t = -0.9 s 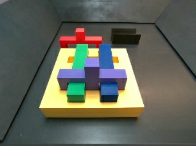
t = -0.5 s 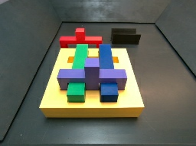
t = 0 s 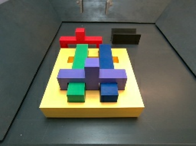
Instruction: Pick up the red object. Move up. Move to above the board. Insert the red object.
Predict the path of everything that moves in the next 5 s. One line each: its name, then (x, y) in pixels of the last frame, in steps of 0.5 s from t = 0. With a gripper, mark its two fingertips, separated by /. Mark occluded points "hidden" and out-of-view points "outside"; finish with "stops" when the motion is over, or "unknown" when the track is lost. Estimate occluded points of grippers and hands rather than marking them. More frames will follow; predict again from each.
red three-pronged block: (81, 41) (81, 41) (81, 41) (81, 41) (81, 41) (81, 41) (81, 41) (79, 41) (78, 41) (77, 41) (75, 36)
robot gripper: (82, 13)/(106, 14) (77, 21)/(101, 22) (72, 28)/(96, 30) (69, 34)/(93, 35) (67, 36)/(91, 37) (66, 37)/(90, 38) (67, 36)/(91, 37) (71, 35)/(86, 36) (73, 35)/(83, 36) (71, 35)/(82, 35) (70, 29)/(80, 30)

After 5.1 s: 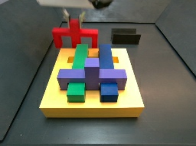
red three-pronged block: (75, 34) (70, 6) (72, 0) (77, 6) (82, 12) (87, 21) (92, 32) (95, 42) (93, 44) (93, 45) (93, 47)
robot gripper: (69, 28)/(80, 28) outside outside outside outside (79, 8)/(95, 9) (85, 21)/(100, 23) (89, 33)/(103, 33) (87, 35)/(101, 36) (87, 36)/(100, 37) (87, 38)/(101, 40)

